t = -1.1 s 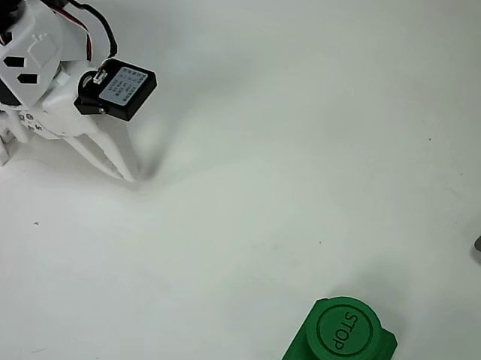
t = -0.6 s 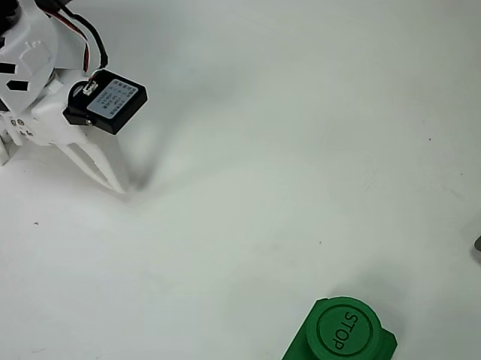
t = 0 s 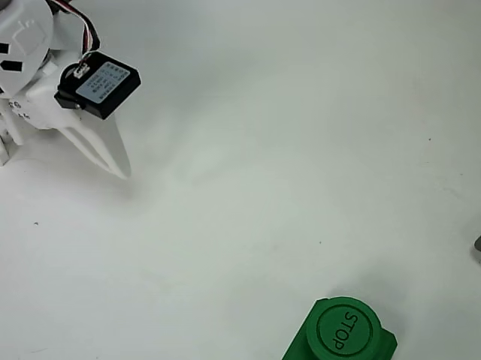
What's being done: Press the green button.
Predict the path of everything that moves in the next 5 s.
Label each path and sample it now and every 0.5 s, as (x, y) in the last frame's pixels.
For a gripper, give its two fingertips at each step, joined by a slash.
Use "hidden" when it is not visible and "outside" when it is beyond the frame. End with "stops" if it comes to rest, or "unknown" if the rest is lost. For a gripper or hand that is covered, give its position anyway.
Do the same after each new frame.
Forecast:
white robot gripper: (117, 175)/(128, 178) (147, 175)/(160, 182) (241, 220)/(256, 226) (319, 262)/(335, 266) (333, 287)/(348, 290) (329, 303)/(344, 307) (322, 314)/(337, 319) (326, 317)/(341, 322) (330, 314)/(344, 320) (329, 294)/(343, 300) (313, 227)/(329, 231)

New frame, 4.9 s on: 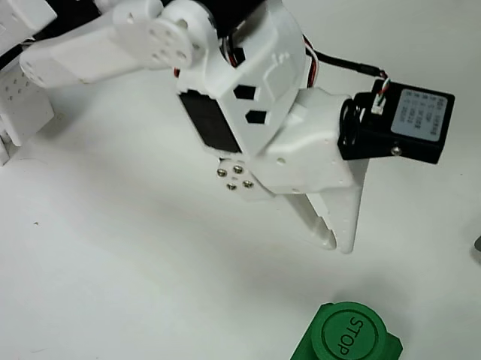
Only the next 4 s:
white robot gripper: (331, 248)/(346, 253) (244, 141)/(259, 143) (174, 100)/(187, 101) (130, 103)/(140, 101) (152, 127)/(162, 123) (161, 169)/(172, 168) (127, 183)/(138, 186) (114, 189)/(125, 193) (115, 189)/(127, 192)

